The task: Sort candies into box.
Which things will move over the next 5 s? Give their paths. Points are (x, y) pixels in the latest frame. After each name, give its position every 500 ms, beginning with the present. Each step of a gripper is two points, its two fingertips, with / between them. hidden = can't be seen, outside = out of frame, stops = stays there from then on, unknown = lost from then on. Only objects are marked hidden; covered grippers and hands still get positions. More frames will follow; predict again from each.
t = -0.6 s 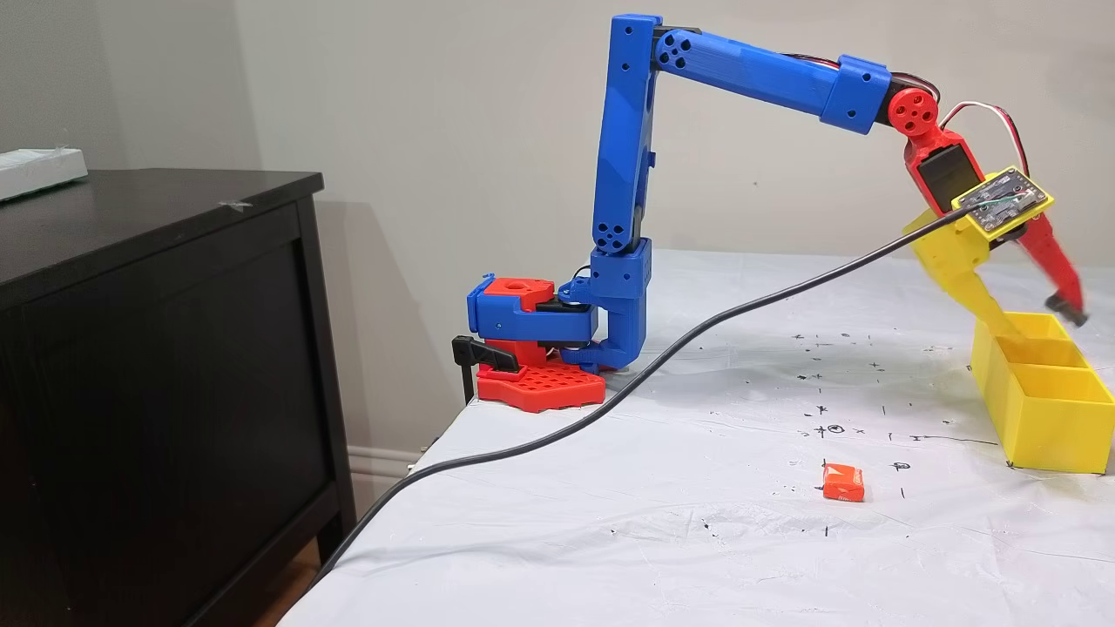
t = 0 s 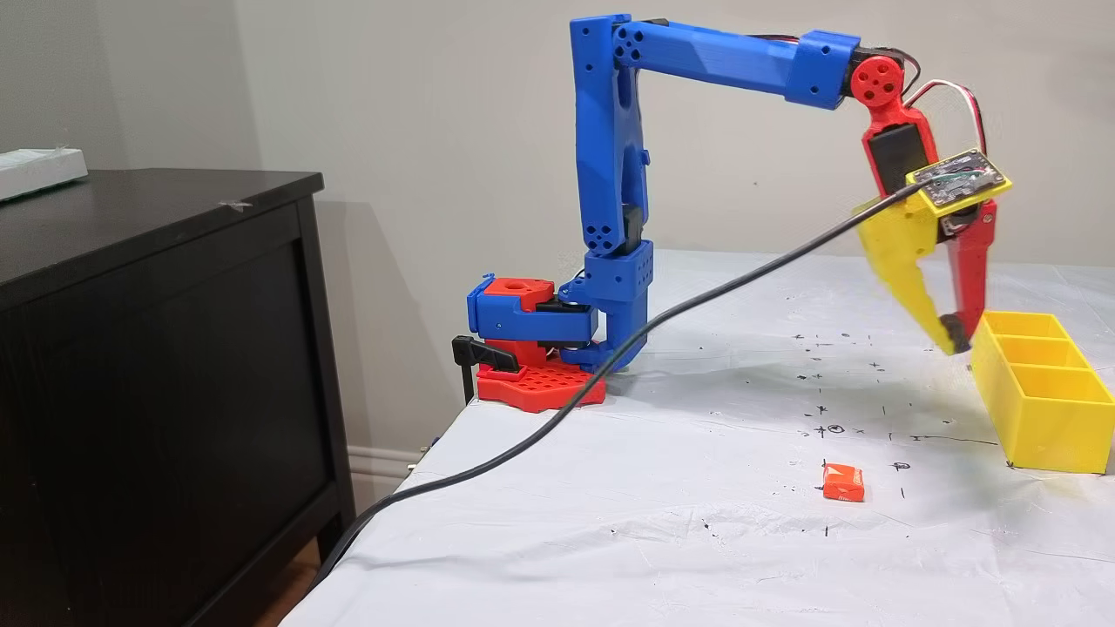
orange wrapped candy: (843, 482) (843, 482) (843, 482) (843, 482) (843, 482) (859, 484) (873, 478) (945, 393) (1020, 343) (1051, 350) (1060, 355)
yellow and red gripper: (950, 354)/(960, 350) (900, 391)/(936, 390) (850, 429)/(911, 429) (800, 467)/(887, 468) (808, 482)/(894, 489) (832, 487)/(891, 492) (850, 485)/(896, 486) (923, 403)/(970, 397) (998, 357)/(1047, 343) (1028, 364)/(1077, 351) (1035, 366)/(1087, 354)

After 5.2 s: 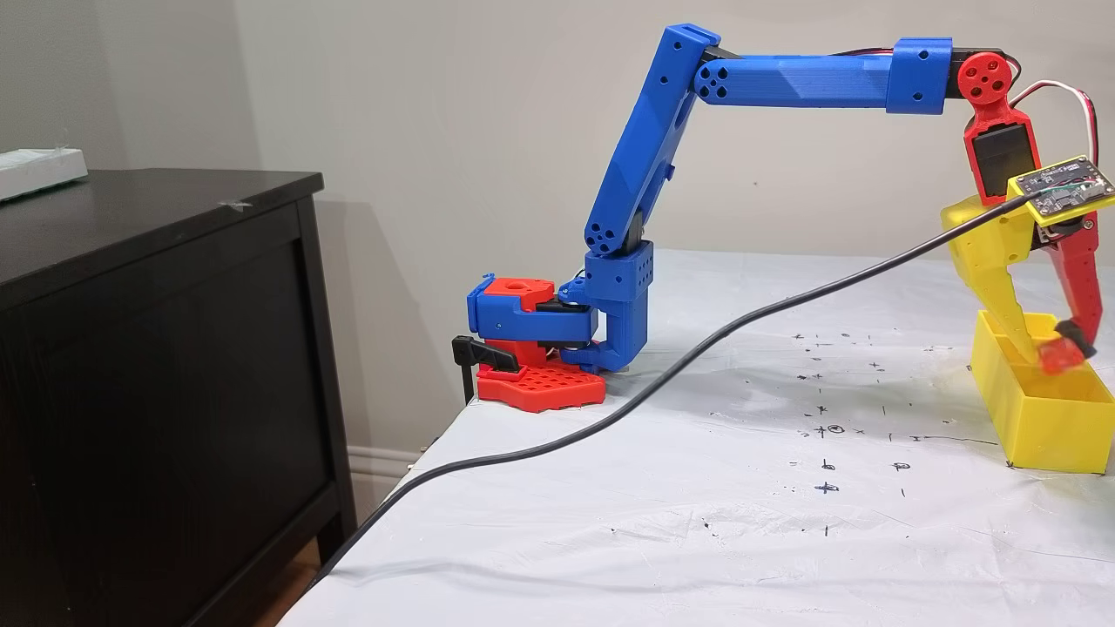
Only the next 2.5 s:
yellow and red gripper: (1035, 366)/(1089, 354) (1028, 371)/(1113, 338) (1004, 354)/(1037, 342) (934, 317)/(946, 312) (805, 373)/(814, 366) (824, 338)/(831, 331)

